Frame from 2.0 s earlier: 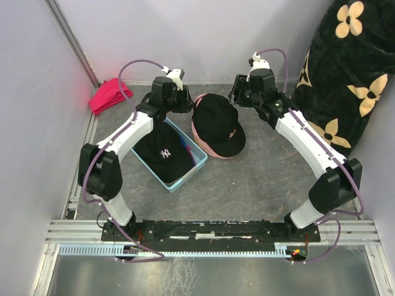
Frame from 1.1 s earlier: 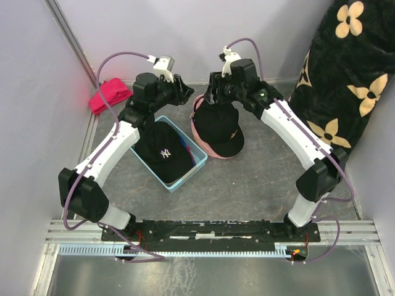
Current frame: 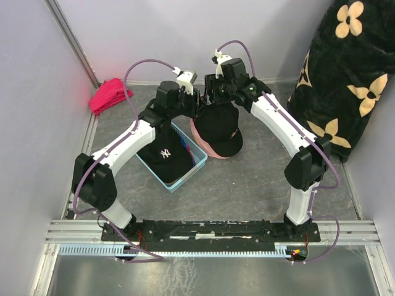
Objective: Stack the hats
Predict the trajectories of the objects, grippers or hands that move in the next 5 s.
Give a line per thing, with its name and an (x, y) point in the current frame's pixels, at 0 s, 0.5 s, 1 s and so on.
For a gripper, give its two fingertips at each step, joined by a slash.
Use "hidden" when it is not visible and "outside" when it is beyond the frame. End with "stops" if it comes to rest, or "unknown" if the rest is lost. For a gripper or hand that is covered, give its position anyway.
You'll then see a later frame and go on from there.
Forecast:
robot's left gripper: (200, 105)/(207, 107) (199, 104)/(206, 106) (190, 102)/(199, 103) (163, 98)/(176, 97) (128, 126)/(141, 119) (107, 146)/(117, 132) (98, 159)/(106, 142) (95, 161)/(102, 144) stops
robot's right gripper: (204, 99)/(216, 97) (204, 94)/(218, 93) (207, 83)/(222, 82) (192, 92)/(208, 86) (156, 137)/(167, 125) (152, 148)/(161, 136) (145, 135)/(155, 124) (152, 143)/(160, 132) (152, 138)/(160, 128) (156, 137)/(162, 129) (159, 135)/(160, 133)

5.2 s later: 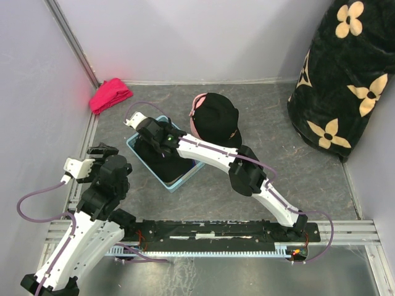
black cap with white NY logo: (163, 152) (163, 152) (163, 152) (163, 152) (163, 151) (163, 149) (163, 140) (164, 127) (184, 109) (210, 101) (218, 108)
robot's left gripper: (93, 161)/(100, 144) (94, 161)/(100, 145) (95, 162)/(101, 145) (94, 162)/(101, 145) (95, 162)/(101, 145) (96, 162)/(103, 145) (96, 162)/(103, 145) (97, 160)/(104, 144) (106, 146)/(115, 132) (136, 121)/(147, 111) (150, 109)/(162, 99)
robot's right gripper: (160, 134)/(160, 134) (160, 131)/(160, 131) (159, 131)/(166, 123) (165, 135)/(169, 130) (167, 134)/(167, 134) (164, 129)/(164, 129) (162, 121)/(162, 121) (161, 109)/(161, 109) (183, 90)/(183, 90) (221, 79)/(221, 79) (225, 84)/(225, 84)

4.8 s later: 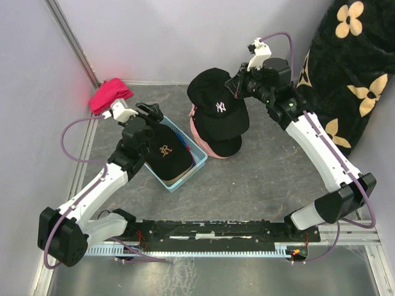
black cap with white NY logo: (218, 104) (217, 113) (217, 119) (218, 121) stops
robot's left gripper: (145, 114)/(156, 104) (156, 104)/(168, 95) (173, 93)/(185, 88) (185, 88)/(197, 85) (193, 91)/(205, 89) (187, 100)/(200, 97) (171, 99)/(184, 94) (178, 115)/(186, 109) (185, 118)/(190, 112) (189, 118)/(192, 111) (190, 116)/(193, 111)
robot's right gripper: (226, 83)/(226, 83) (226, 93)/(226, 93) (230, 98)/(230, 98) (231, 102)/(231, 102) (231, 103)/(235, 104) (230, 104)/(237, 105) (232, 98)/(241, 100) (244, 93)/(248, 99) (242, 90)/(242, 96) (241, 92)/(240, 99) (236, 95)/(234, 101)

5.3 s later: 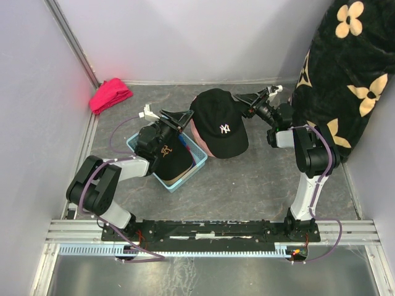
robot's left gripper: (191, 116)/(193, 111) (191, 114)/(193, 110) (193, 114)/(193, 112) (192, 114)/(192, 114) (190, 114)/(190, 114) (189, 115)/(189, 115) (188, 115)/(188, 115) (188, 121)/(188, 121) (187, 121)/(188, 121) (182, 120)/(184, 115) (178, 118)/(180, 113)
robot's right gripper: (235, 96)/(232, 102) (235, 96)/(233, 101) (234, 98)/(233, 98) (231, 96)/(231, 96) (230, 99)/(230, 99) (229, 103)/(229, 103) (227, 105)/(227, 105) (227, 109)/(227, 109) (227, 108)/(227, 108) (224, 109)/(224, 109) (223, 108)/(225, 109)

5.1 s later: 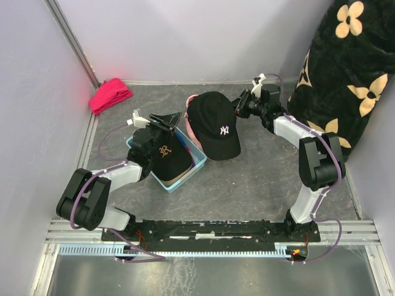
robot's left gripper: (178, 118)/(180, 113) (176, 116)/(178, 111) (178, 114)/(179, 108) (182, 109)/(183, 104) (188, 110)/(187, 105) (189, 107)/(188, 103) (190, 105)/(189, 103) (190, 104)/(190, 104) (187, 104)/(187, 104) (183, 106)/(183, 106) (182, 109)/(182, 109)

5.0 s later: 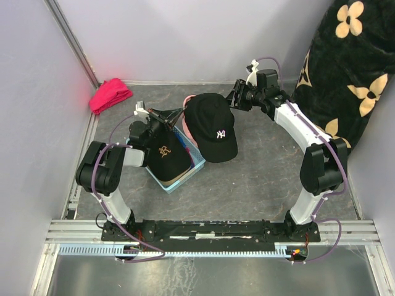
robot's left gripper: (182, 109)/(182, 109) (182, 110)/(182, 110) (175, 109)/(175, 108) (178, 105)/(179, 102) (183, 108)/(185, 105) (185, 108)/(188, 105) (187, 107)/(189, 104) (187, 105)/(188, 104) (186, 107)/(186, 106) stops
robot's right gripper: (222, 104)/(229, 106) (220, 100)/(228, 102) (215, 97)/(223, 99) (215, 97)/(223, 99) (214, 97)/(223, 99) (214, 97)/(222, 99) (214, 97)/(222, 99) (214, 97)/(222, 99) (213, 97)/(222, 99) (214, 97)/(224, 99) (227, 101)/(237, 103)

